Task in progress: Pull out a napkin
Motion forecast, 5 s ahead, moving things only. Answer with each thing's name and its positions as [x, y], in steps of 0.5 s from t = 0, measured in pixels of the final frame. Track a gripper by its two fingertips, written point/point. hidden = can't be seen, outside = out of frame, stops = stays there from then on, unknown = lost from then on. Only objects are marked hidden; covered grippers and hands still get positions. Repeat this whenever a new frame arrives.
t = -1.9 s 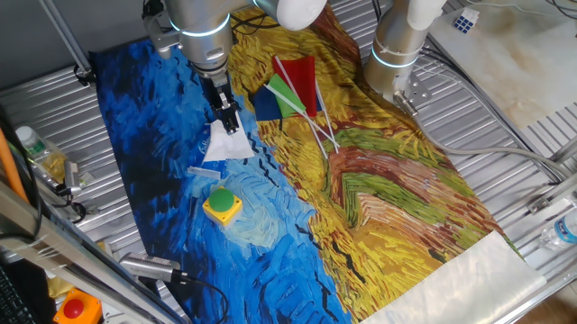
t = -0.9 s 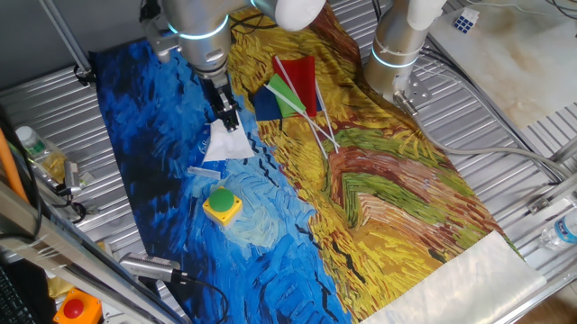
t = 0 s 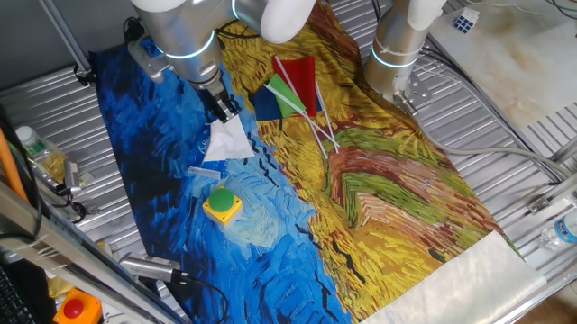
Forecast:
gripper: [224, 122]/[223, 120] [224, 121]/[224, 121] [223, 121]/[223, 121] [224, 121]/[224, 121] [224, 122]/[223, 121] [225, 125]/[220, 120] [227, 129]/[218, 120] [228, 136]/[215, 121] [227, 141]/[214, 126] [228, 146]/[215, 131] [229, 145]/[216, 131]

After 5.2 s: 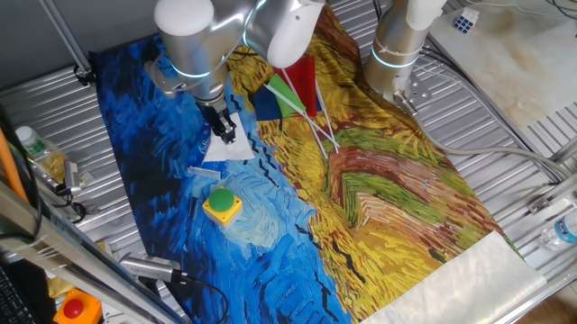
gripper: [228, 145]/[216, 131] [227, 145]/[218, 136] [226, 144]/[219, 136] [222, 140]/[222, 140] [221, 135]/[221, 135] [221, 131]/[221, 131] [221, 128]/[221, 128] [222, 127]/[222, 127] [221, 127]/[221, 127] [221, 126]/[221, 126] [221, 121]/[221, 121]

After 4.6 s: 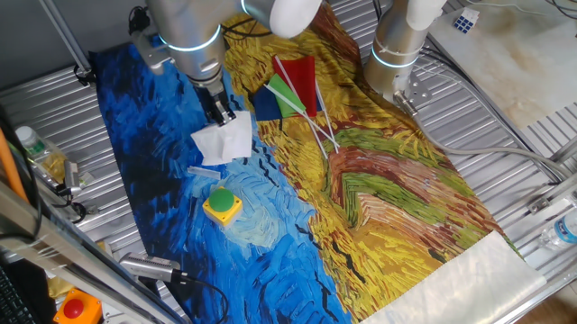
white paper napkin: [224, 140] [221, 138] [219, 136] [214, 145] [209, 155] [206, 173] [204, 189] [203, 199] [202, 206] [199, 212] [196, 213]
gripper: [221, 126]/[221, 126] [222, 120]/[222, 120] [215, 120]/[215, 120] [209, 128]/[209, 128] [203, 142]/[203, 142] [199, 157]/[199, 157] [196, 176]/[196, 176] [195, 185]/[195, 185] [195, 190]/[195, 190] [191, 199]/[191, 199] [189, 202]/[189, 202]

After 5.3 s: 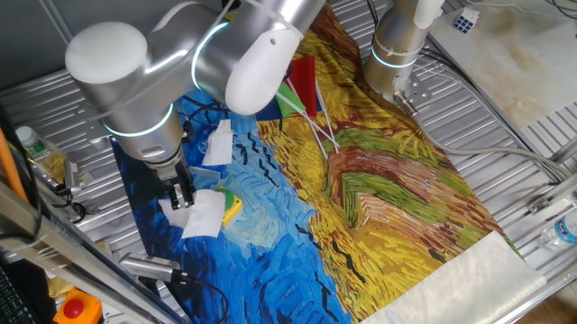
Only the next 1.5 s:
white paper napkin: [195, 212] [194, 233] stops

